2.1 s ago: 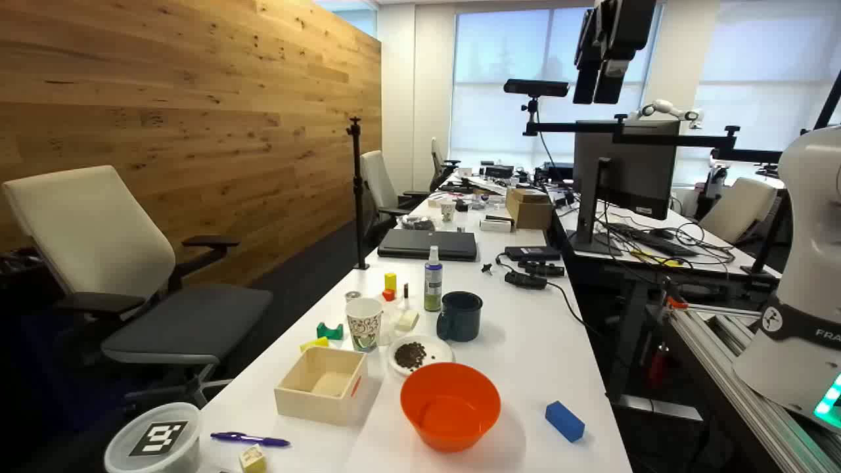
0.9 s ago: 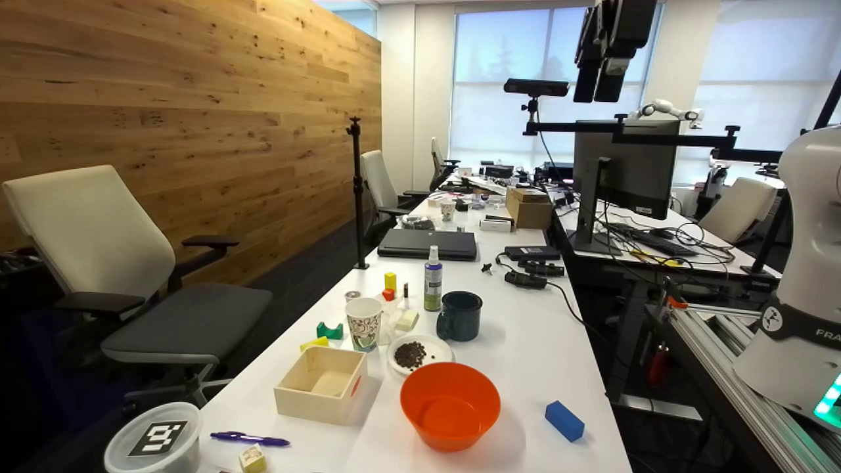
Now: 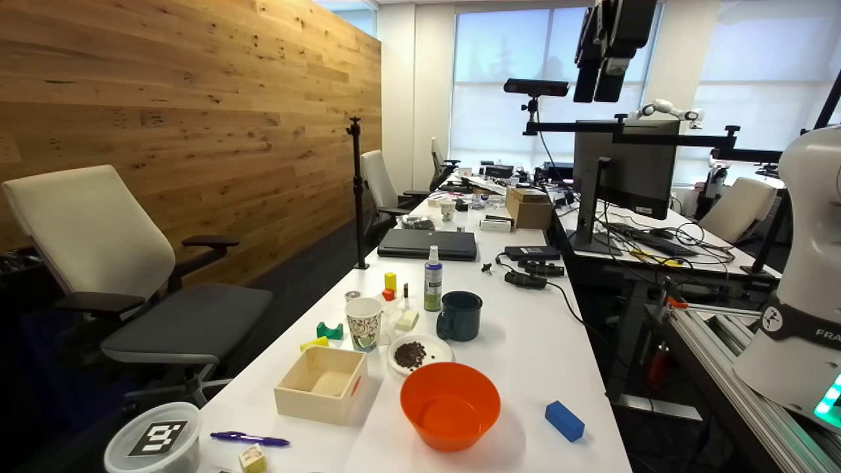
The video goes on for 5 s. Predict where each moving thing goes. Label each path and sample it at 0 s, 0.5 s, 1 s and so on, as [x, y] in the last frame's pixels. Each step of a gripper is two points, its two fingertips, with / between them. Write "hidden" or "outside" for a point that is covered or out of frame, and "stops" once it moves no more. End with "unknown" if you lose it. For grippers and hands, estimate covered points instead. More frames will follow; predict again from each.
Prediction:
gripper: [580, 102]/[599, 102] [580, 102]/[599, 102] [580, 102]/[599, 102] [580, 101]/[599, 102] [580, 101]/[599, 102] [580, 102]/[599, 102] [580, 101]/[599, 102] [580, 101]/[599, 102] [579, 103]/[598, 103] [516, 85]/[529, 80] [477, 110]/[485, 111]

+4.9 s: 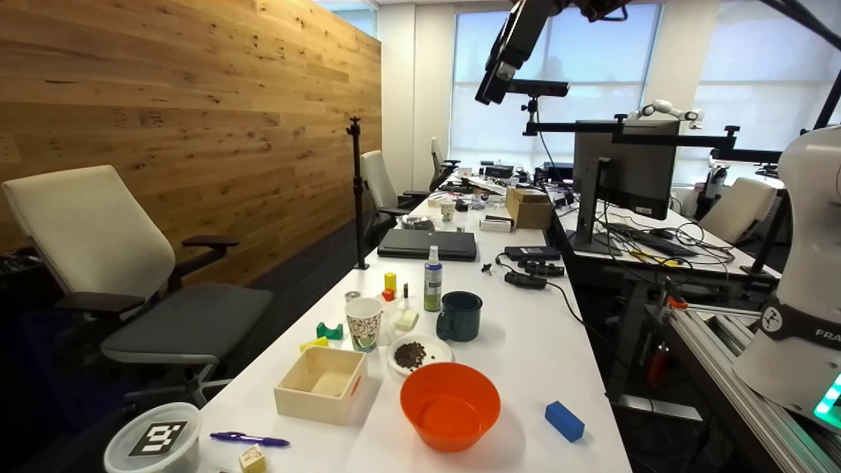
gripper: [480, 103]/[488, 103] [453, 158]/[462, 165] [448, 167]/[457, 175] [439, 190]/[444, 202] [453, 259]/[460, 277] [437, 277]/[439, 295] [421, 288]/[415, 304] [417, 286]/[407, 303] [416, 289]/[405, 305] [404, 301]/[385, 319] [386, 302]/[366, 321]

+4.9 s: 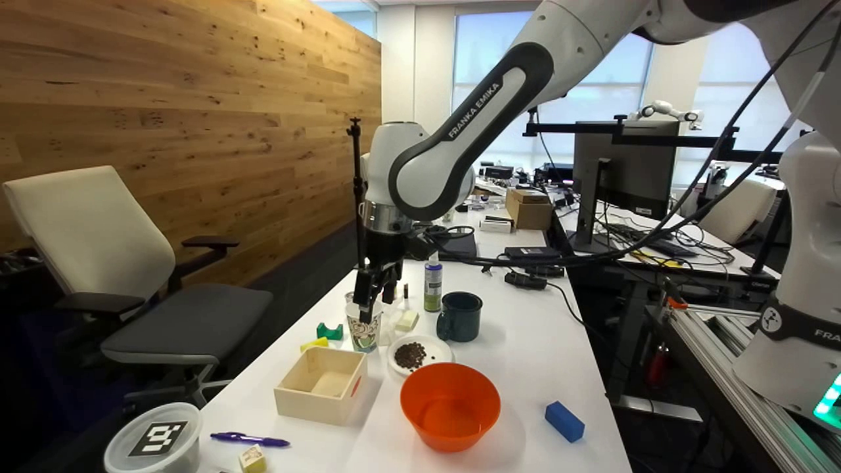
gripper: [387, 303]/[366, 321] [385, 305]/[364, 322] [370, 297]/[347, 313] [350, 304]/[333, 323] [350, 322]/[340, 341] [359, 330]/[351, 348] [366, 326]/[355, 345] [365, 325]/[351, 346] [346, 323]/[331, 345] [351, 336]/[336, 359] [353, 337]/[337, 361]

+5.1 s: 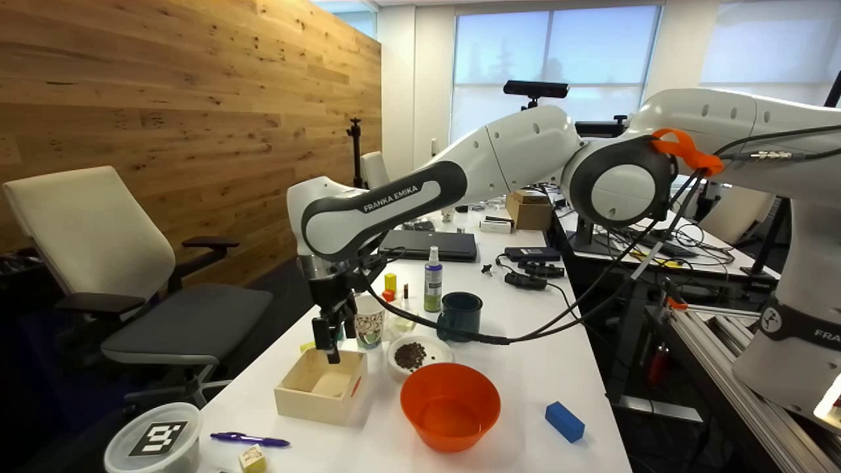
cream wooden box: [322, 385] [322, 385] [322, 385] [322, 385] [319, 386] [316, 379] [312, 367] [308, 354] [272, 373] [258, 397] [255, 414]
gripper: [353, 337]/[337, 361] [356, 338]/[340, 362] [358, 338]/[342, 361] [343, 344]/[331, 360] [333, 350]/[330, 354] [332, 352]/[331, 354] [326, 326]/[325, 328] [330, 312]/[328, 314] [304, 334]/[301, 336] [294, 360]/[291, 361] [295, 376]/[292, 377]

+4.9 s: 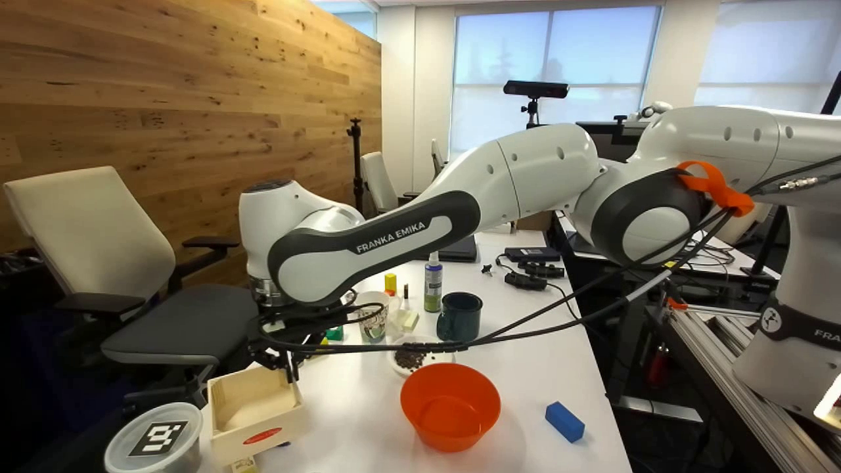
cream wooden box: [256, 414] [248, 416] [244, 418] [252, 411] [261, 383] [296, 349] [310, 338] [307, 343] [302, 349] [296, 342] [286, 321]
yellow block: [314, 348] [314, 348] [314, 348] [314, 348] [314, 348] hidden hidden hidden [331, 327] hidden [331, 327]
small wooden letter cube: [244, 466] [232, 469] [233, 469] [250, 468] [262, 460] stops
gripper: [295, 376]/[292, 377] [295, 380]/[291, 381] [289, 378]/[286, 379] [285, 371]/[282, 373] [286, 346]/[283, 347] [313, 319]/[311, 320] [326, 308]/[325, 309] [318, 317]/[317, 319] [317, 319]/[316, 320] [309, 308]/[307, 309] [302, 289]/[301, 291]

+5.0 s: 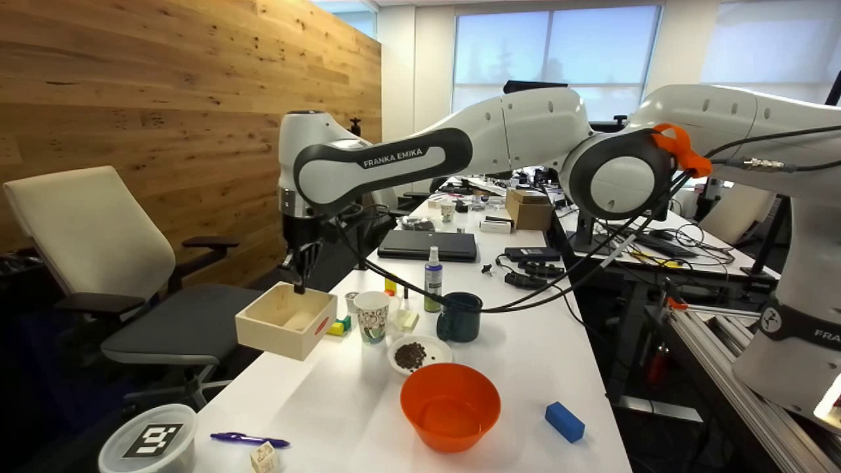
cream wooden box: [286, 321] [286, 327] [286, 330] [274, 341] [268, 353] [270, 357] [275, 342] [289, 307] [300, 272] [284, 283] [279, 291]
gripper: [302, 289]/[301, 291] [304, 298]/[302, 299] [304, 298]/[303, 299] [292, 299]/[290, 301] [291, 315]/[289, 316] [295, 315]/[293, 316] [299, 311]/[296, 313] [316, 271]/[314, 272] [327, 249]/[324, 250] [318, 264]/[315, 264] [319, 277]/[317, 277]

